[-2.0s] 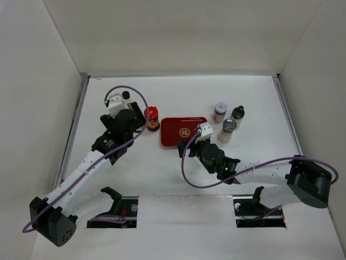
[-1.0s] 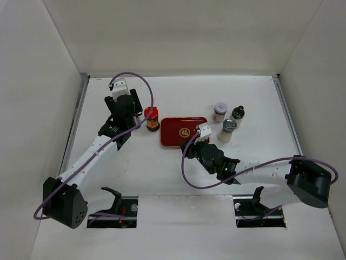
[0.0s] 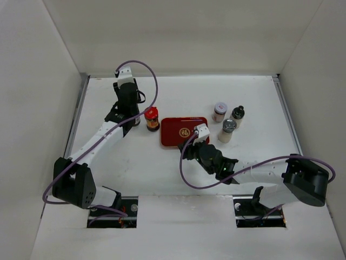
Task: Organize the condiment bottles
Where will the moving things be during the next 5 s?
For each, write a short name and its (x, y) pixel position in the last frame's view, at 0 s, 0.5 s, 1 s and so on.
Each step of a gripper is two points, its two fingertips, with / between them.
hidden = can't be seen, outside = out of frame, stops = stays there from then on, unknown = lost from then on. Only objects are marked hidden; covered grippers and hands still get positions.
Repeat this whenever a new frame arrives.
tall clear bottle with black cap: (132, 109) (143, 85) (180, 98) (181, 107) (173, 112) (171, 112) stops
robot's left gripper: (125, 90)/(132, 89) (136, 64)/(144, 62) (176, 74)/(184, 75) (177, 90)/(185, 91) (170, 95)/(178, 96) (166, 96)/(174, 96) (162, 94)/(177, 94) (147, 99)/(165, 97) (143, 117)/(160, 116) (142, 115)/(159, 114) (144, 112)/(158, 111)
robot's right gripper: (178, 144)/(186, 141) (179, 141)/(191, 136) (199, 131)/(202, 131) (209, 127)/(213, 128) (208, 128)/(212, 129) (206, 130)/(210, 130) (205, 129)/(212, 130) stops

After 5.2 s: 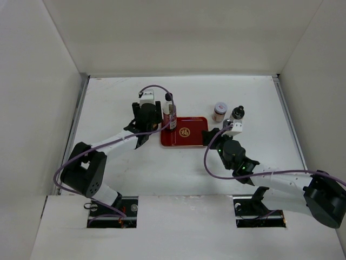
sauce jar with red lid: (152, 119) hidden (188, 125) (188, 122) stops
salt grinder with grey top: (227, 131) (227, 131) (227, 131) (227, 131) (227, 131) (227, 131) (227, 131) (227, 131) (227, 130) (225, 129) (208, 117)
robot's left gripper: (143, 112)/(156, 112) (144, 119)/(159, 119) (180, 116)/(194, 120) (183, 112)/(196, 115) (183, 110)/(196, 114) (183, 109)/(198, 113) (192, 101)/(205, 105) (148, 108)/(154, 107) (127, 128)/(133, 125) (126, 130)/(138, 123) (127, 130)/(139, 123)
robot's right gripper: (203, 130)/(212, 131) (203, 128)/(214, 129) (216, 129)/(219, 129) (217, 133)/(224, 135) (217, 131)/(225, 133) (215, 131)/(225, 134) (221, 132)/(222, 132) (225, 118)/(240, 123) (223, 122)/(240, 127) (221, 122)/(234, 125) (202, 106)/(215, 108)

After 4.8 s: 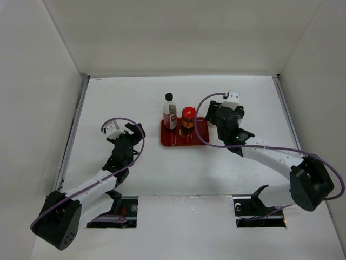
salt grinder with grey top: (214, 116) (201, 118) stops
white shaker with black cap: (236, 117) (236, 117) (236, 117) (236, 117) (236, 117) hidden hidden (216, 129) (181, 135) (175, 134) (176, 134)
robot's right gripper: (209, 108)/(222, 110) (196, 109)/(209, 110) (195, 112)/(207, 113) (198, 104)/(214, 107) (234, 101)/(250, 109) (230, 109)/(244, 114) (235, 111)/(246, 116) (213, 122)/(226, 124) (174, 128)/(186, 125) (168, 130)/(183, 126) (196, 103)/(204, 103)

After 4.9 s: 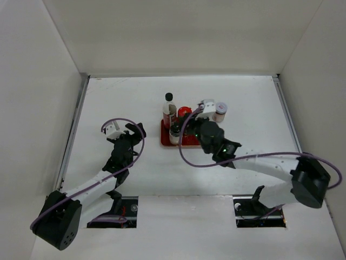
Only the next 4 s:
small jar with white lid: (220, 112) (220, 112) (220, 112) (225, 118) (210, 131) (195, 135) stops
robot's right gripper: (180, 115)/(191, 114) (219, 100)/(236, 105) (213, 103)/(229, 107) (222, 110)/(234, 114) (207, 122)/(220, 123) (187, 128)/(199, 127) (184, 123)/(201, 121) (216, 120)/(232, 125) (222, 124)/(236, 132)

